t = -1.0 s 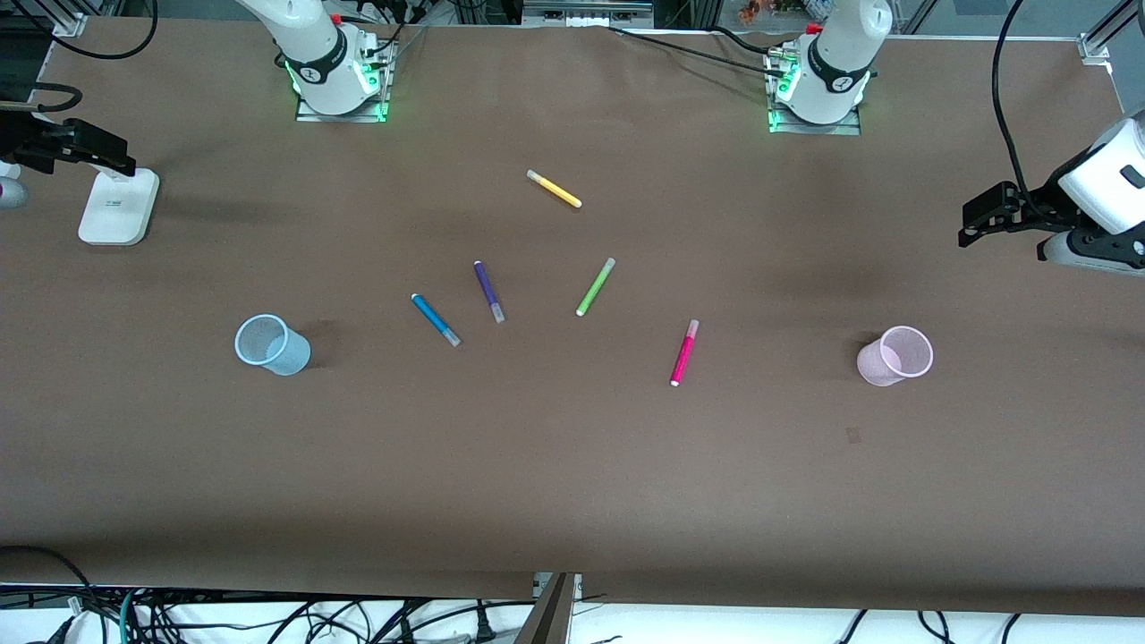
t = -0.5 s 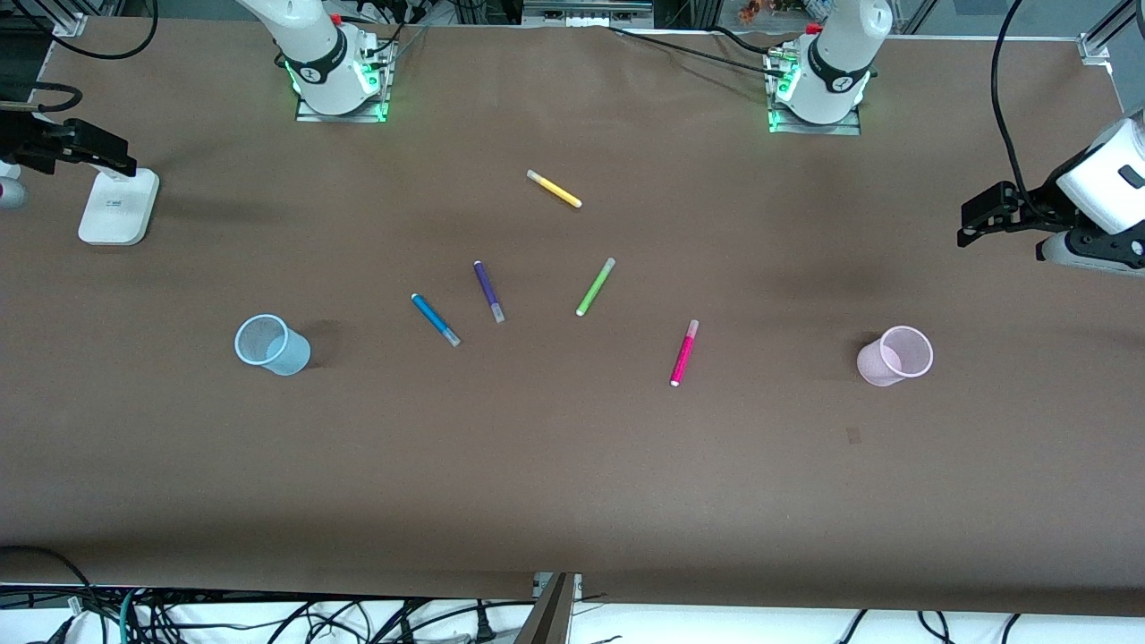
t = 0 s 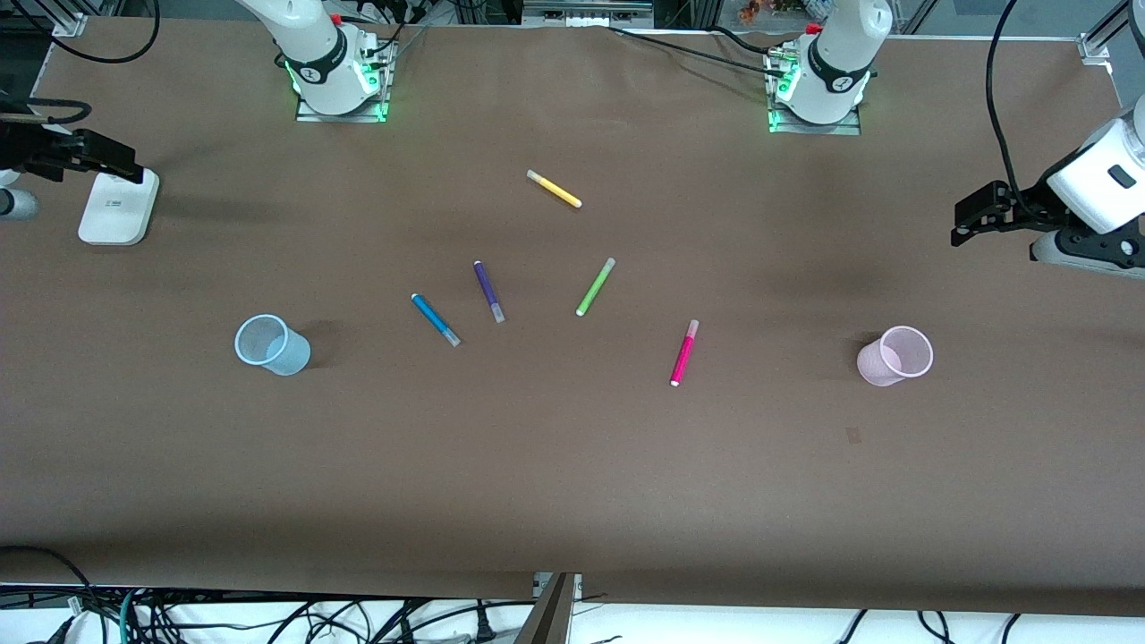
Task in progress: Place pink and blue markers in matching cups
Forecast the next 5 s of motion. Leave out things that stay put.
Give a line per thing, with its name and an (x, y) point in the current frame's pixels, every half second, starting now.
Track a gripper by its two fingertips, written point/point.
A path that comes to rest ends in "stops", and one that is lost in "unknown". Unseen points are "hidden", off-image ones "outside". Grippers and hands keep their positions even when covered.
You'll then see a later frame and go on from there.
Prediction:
blue marker: (435, 318) (435, 318) (435, 318) hidden hidden hidden hidden hidden hidden (295, 363) (277, 361)
pink marker: (683, 352) (683, 352) (683, 352) (683, 352) (683, 352) (683, 352) (693, 352) (769, 335) (857, 313) hidden hidden
robot's left gripper: (955, 239)/(1027, 252) (860, 278)/(923, 296) (741, 332)/(793, 347) (688, 333)/(736, 344) (677, 329)/(724, 340) (674, 331)/(715, 338) (684, 332)/(692, 334) (746, 312)/(756, 314) (904, 272)/(914, 278) (964, 284)/(973, 292) (960, 308)/(968, 316)
robot's right gripper: (64, 174)/(138, 176) (146, 221)/(209, 218) (268, 296)/(326, 284) (382, 338)/(430, 318) (412, 355)/(456, 334) (419, 357)/(461, 335) (426, 348)/(463, 329) (446, 341)/(453, 337) (365, 361)/(373, 354) (299, 367)/(305, 359) (293, 372)/(297, 363)

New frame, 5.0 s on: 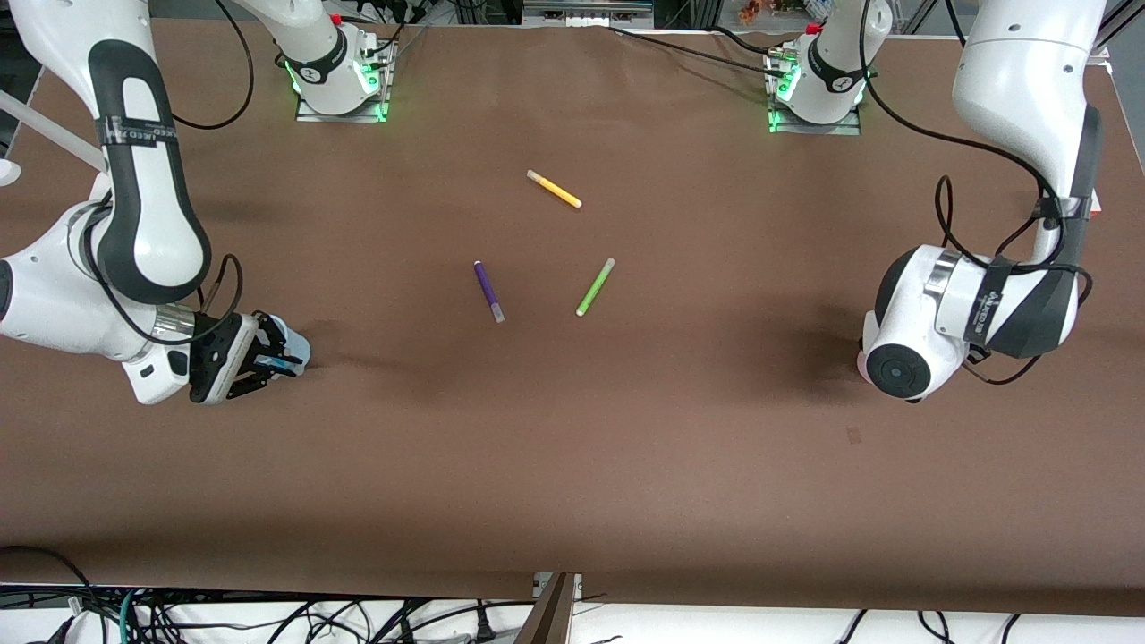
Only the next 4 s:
robot's left gripper: (960, 310)/(967, 318) (941, 310)/(960, 331) (927, 304)/(973, 345) (882, 285)/(947, 305) (874, 266)/(944, 273) (899, 259)/(967, 265) (921, 257)/(990, 265) (927, 250)/(997, 259) (925, 249)/(995, 259)
robot's right gripper: (293, 372)/(297, 363) (289, 362)/(293, 353) (286, 352)/(288, 343) (280, 352)/(282, 340) (266, 372)/(279, 324) (219, 361)/(243, 312) (161, 324)/(206, 293) (140, 241)/(205, 232) (98, 156)/(170, 151)

